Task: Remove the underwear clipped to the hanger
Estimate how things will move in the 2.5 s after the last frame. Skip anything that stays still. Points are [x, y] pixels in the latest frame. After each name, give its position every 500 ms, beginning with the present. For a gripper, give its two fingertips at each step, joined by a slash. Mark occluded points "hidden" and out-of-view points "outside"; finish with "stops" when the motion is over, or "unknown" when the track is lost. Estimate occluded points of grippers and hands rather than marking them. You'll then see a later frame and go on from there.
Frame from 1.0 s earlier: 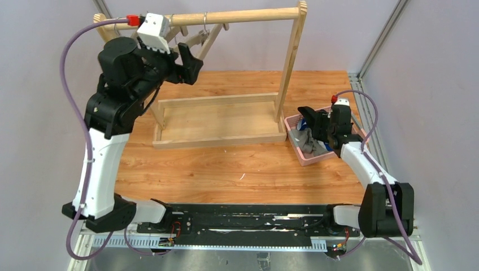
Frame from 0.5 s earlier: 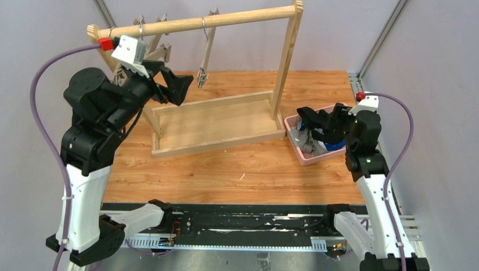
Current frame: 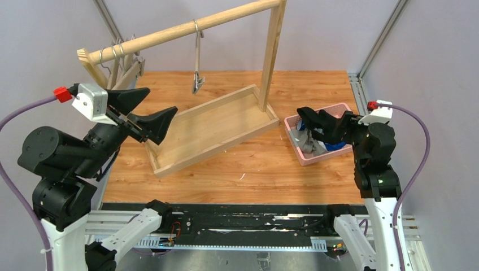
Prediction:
wooden clip hanger: [132, 73] [136, 72] [136, 75] [135, 76] [139, 75] [142, 73]
robot's left gripper: [151, 86]/[177, 103] [186, 78]/[203, 98] [114, 78]/[146, 97] [85, 105]/[121, 100] [88, 106]/[123, 99] [101, 102]/[134, 96]

